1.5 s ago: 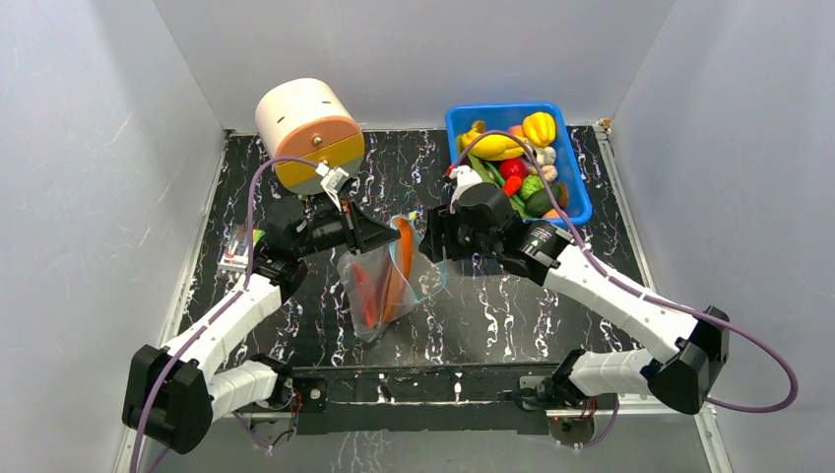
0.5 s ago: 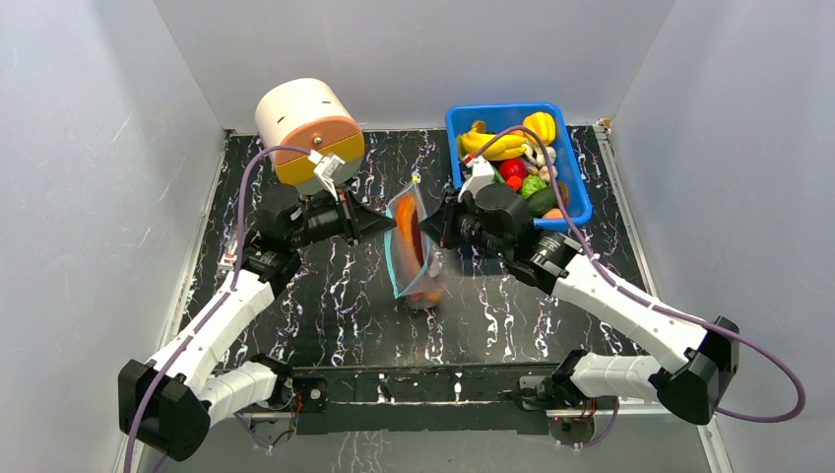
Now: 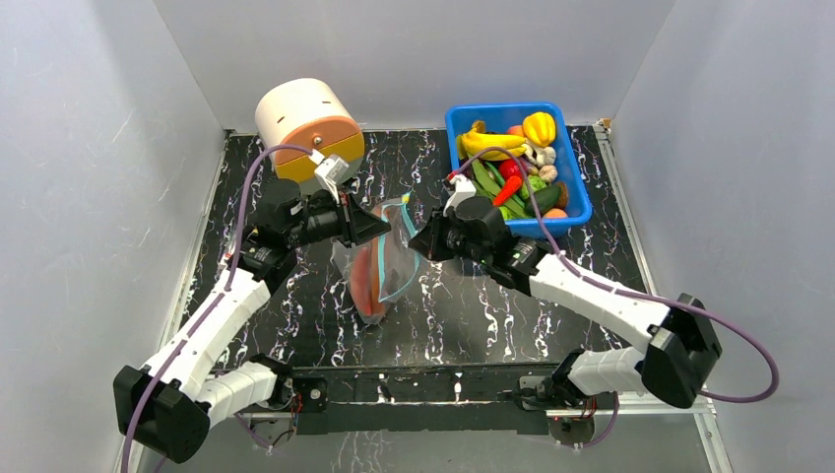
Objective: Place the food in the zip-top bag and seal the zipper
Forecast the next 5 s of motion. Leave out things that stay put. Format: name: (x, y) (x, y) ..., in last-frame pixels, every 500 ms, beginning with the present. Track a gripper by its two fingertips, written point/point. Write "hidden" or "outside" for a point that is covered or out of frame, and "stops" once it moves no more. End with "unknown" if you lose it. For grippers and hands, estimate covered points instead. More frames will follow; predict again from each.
clear zip-top bag with blue zipper: (378, 259) (383, 265) (387, 271) stops
robot's left gripper: (390, 225)/(390, 225) (390, 234)/(390, 234) (391, 249)/(391, 249) (391, 255)/(391, 255) (390, 256)/(390, 256) stops
robot's right gripper: (410, 244)/(410, 244) (417, 245)/(432, 242) (444, 216)/(475, 211) (490, 191)/(511, 191) (505, 163)/(522, 163) (528, 135)/(548, 134) (542, 132)/(569, 124) (538, 146)/(564, 133) (539, 143)/(561, 129) (537, 139)/(551, 130) (535, 136)/(544, 131)

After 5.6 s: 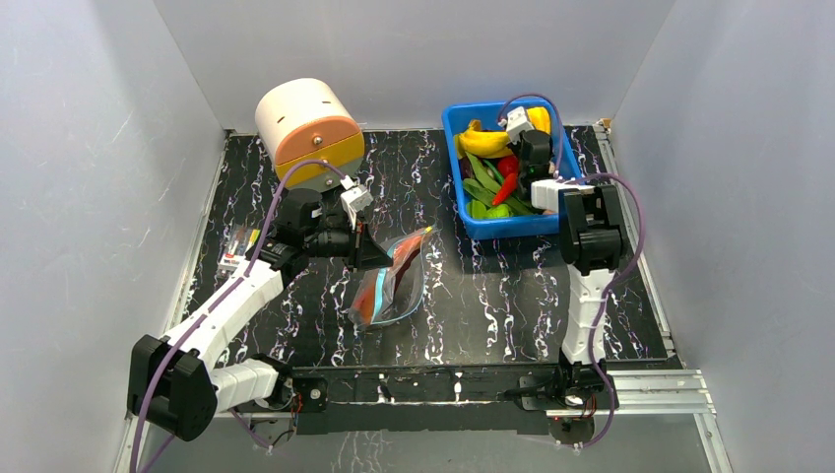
clear zip-top bag with blue zipper: (390, 277) (390, 277) (390, 277) (388, 278) (384, 274) (380, 266) (381, 256) (383, 252) (383, 248) (377, 243) (389, 245)
red chili pepper: (506, 189) (506, 189) (506, 189) (506, 189) (506, 189) (505, 188) (504, 189) (508, 181) (507, 170) (473, 185) (445, 239)
robot's left gripper: (393, 262)/(393, 262) (394, 262)/(394, 262) (393, 261)/(393, 261) (392, 260)/(392, 260) (389, 255)/(389, 255) (374, 223)/(374, 223) (380, 235)/(380, 235) (383, 233)/(383, 233) (372, 212)/(372, 212) (385, 220)/(385, 220) (401, 215)/(401, 215)
robot's right gripper: (537, 141)/(539, 140) (525, 121)/(536, 118) (515, 142)/(535, 140) (512, 166)/(526, 177) (509, 173)/(521, 188) (506, 181)/(513, 191) (504, 183)/(510, 189) (512, 158)/(519, 164) (507, 147)/(514, 151) (437, 195)/(444, 196) (435, 233)/(440, 234)

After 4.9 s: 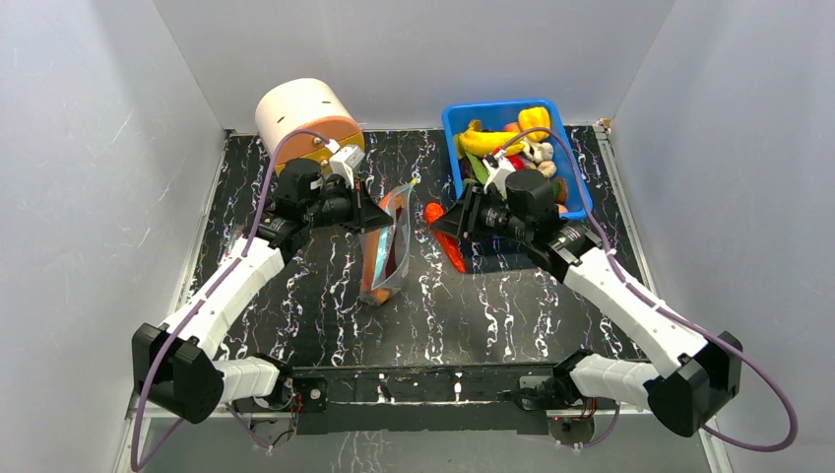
clear zip-top bag with blue zipper: (386, 244) (395, 246) (399, 248) (405, 250) (406, 251) (404, 250) (402, 250) (402, 250) (402, 250) (400, 257) (398, 265)
red chili pepper: (445, 236) (443, 248) (434, 252) (426, 249) (412, 265) (411, 268) (409, 271) (406, 272) (402, 273) (401, 279) (399, 285)
robot's left gripper: (393, 219)/(393, 219) (405, 216)/(405, 216) (407, 213)/(407, 213) (410, 216)/(410, 216) (409, 222)/(409, 222) (406, 225)/(406, 225) (405, 223)/(405, 223) (400, 211)/(400, 211) (394, 231)/(394, 231) (411, 234)/(411, 234) (404, 243)/(404, 243)
robot's right gripper: (434, 226)/(440, 226) (432, 240)/(437, 243) (424, 243)/(429, 246) (421, 236)/(427, 239) (419, 229)/(431, 235) (432, 227)/(448, 231) (431, 248)/(446, 251) (425, 248)/(425, 248) (415, 270)/(415, 270) (446, 260)/(456, 260) (454, 196)/(474, 195)

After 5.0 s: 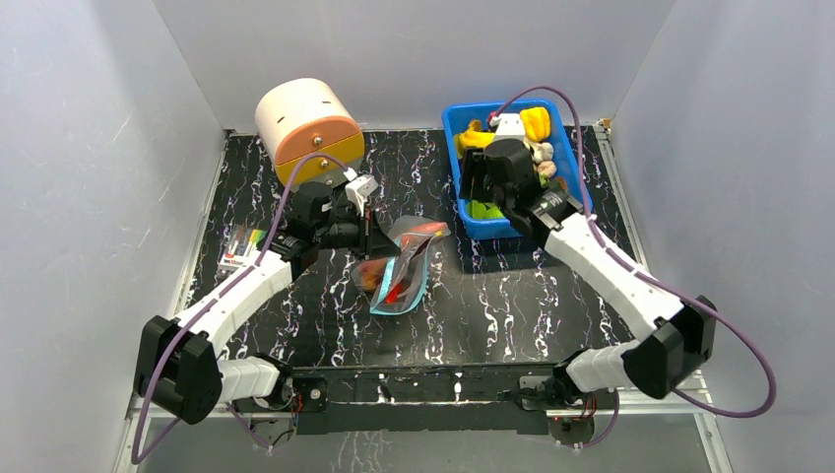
clear zip-top bag with blue zipper: (398, 264) (397, 270) (395, 277) (395, 277) (395, 277) (395, 277) (395, 277) (394, 275) (389, 271) (382, 259) (370, 241)
red chili pepper: (399, 285) (394, 292) (389, 299) (389, 299) (388, 300) (388, 301) (387, 300) (386, 298) (384, 293) (381, 282) (378, 265)
round red apple: hidden hidden (511, 170) hidden (510, 171) (510, 171) hidden hidden (511, 170) (488, 166) (441, 184)
robot's left gripper: (401, 250)/(401, 250) (395, 267)/(395, 267) (394, 269)/(394, 269) (394, 269)/(394, 269) (393, 268)/(393, 268) (393, 268)/(393, 268) (392, 267)/(392, 267) (390, 264)/(390, 264) (385, 257)/(385, 257) (370, 233)/(370, 233) (344, 204)/(344, 204)
robot's right gripper: (463, 179)/(485, 178) (499, 171)/(525, 170) (487, 167)/(505, 163) (508, 169)/(528, 160) (499, 155)/(523, 146) (499, 167)/(523, 160) (501, 166)/(521, 160) (503, 168)/(524, 165) (505, 159)/(526, 158) (480, 150)/(503, 149) (413, 204)/(431, 198)

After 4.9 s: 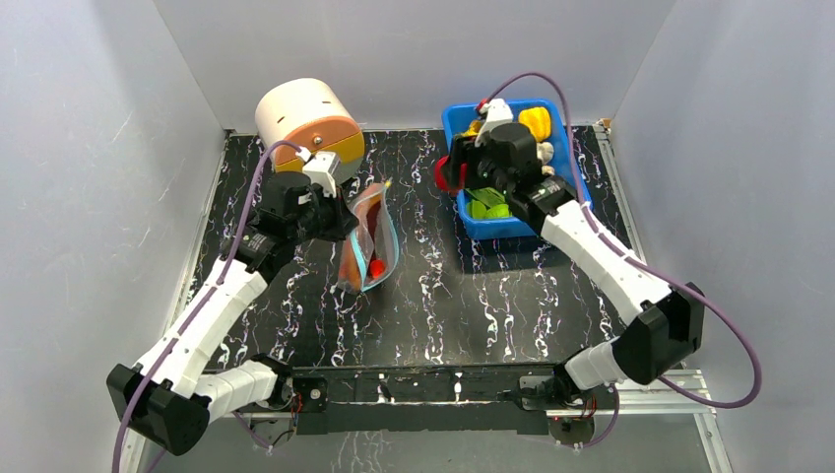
clear zip-top bag with blue zipper: (368, 240) (373, 243) (378, 245) (380, 246) (381, 247) (381, 248) (381, 248) (383, 249) (384, 252) (382, 252) (369, 252)
red chili pepper: (377, 264) (379, 266) (381, 267) (381, 268) (381, 269) (382, 270) (382, 270) (382, 272) (382, 273) (381, 276) (366, 280)
round red apple: (449, 174) (423, 207) (401, 234) (401, 241) (402, 245) (402, 248) (403, 251) (403, 261) (398, 269) (392, 267) (374, 265)
robot's left gripper: (358, 220)/(358, 220) (358, 212)/(358, 212) (389, 218)/(389, 218) (393, 217)/(393, 217) (393, 218)/(393, 218) (394, 219)/(394, 219) (396, 219)/(396, 219) (395, 221)/(395, 221) (395, 222)/(395, 222) stops
robot's right gripper: (444, 168)/(466, 165) (404, 219)/(420, 213) (401, 227)/(416, 225) (399, 234)/(415, 235) (401, 237)/(417, 239) (402, 239)/(420, 241) (398, 243)/(417, 245) (400, 241)/(423, 240) (416, 238)/(427, 236) (416, 251)/(426, 249) (412, 252)/(412, 252)

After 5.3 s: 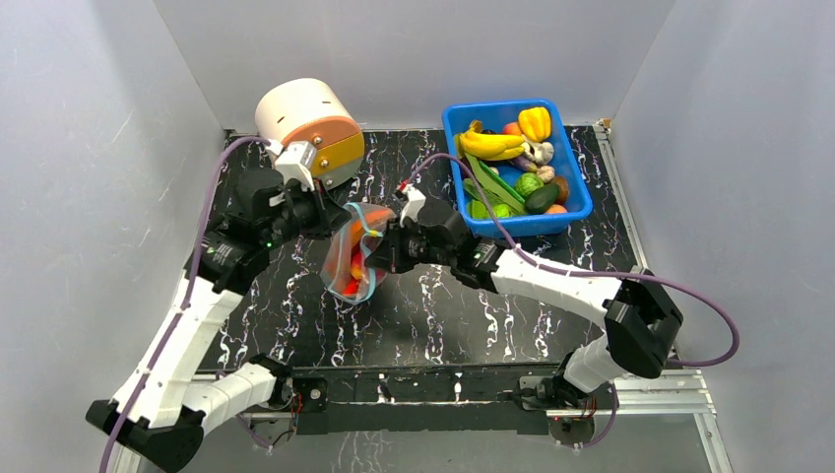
clear zip-top bag with blue zipper: (356, 252) (356, 255) (371, 260) (376, 260) (376, 263) stops
red chili pepper: (351, 281) (352, 282) (367, 287) (367, 285) (364, 288) stops
round red apple: (357, 265) (359, 268) (373, 274) (374, 273) (378, 277) stops
robot's left gripper: (349, 213)/(349, 213) (366, 235)/(366, 235) (386, 237)/(386, 237) (389, 238)/(389, 238) (388, 241)/(388, 241) stops
robot's right gripper: (366, 262)/(366, 262) (382, 263)/(382, 263) (415, 257)/(415, 257) (429, 253)/(439, 253) (436, 228)/(461, 224) (488, 188)/(502, 186) (499, 174)/(508, 171) (488, 169)/(497, 165) (493, 173)/(497, 171) (501, 147)/(504, 145) (499, 137)/(503, 136)

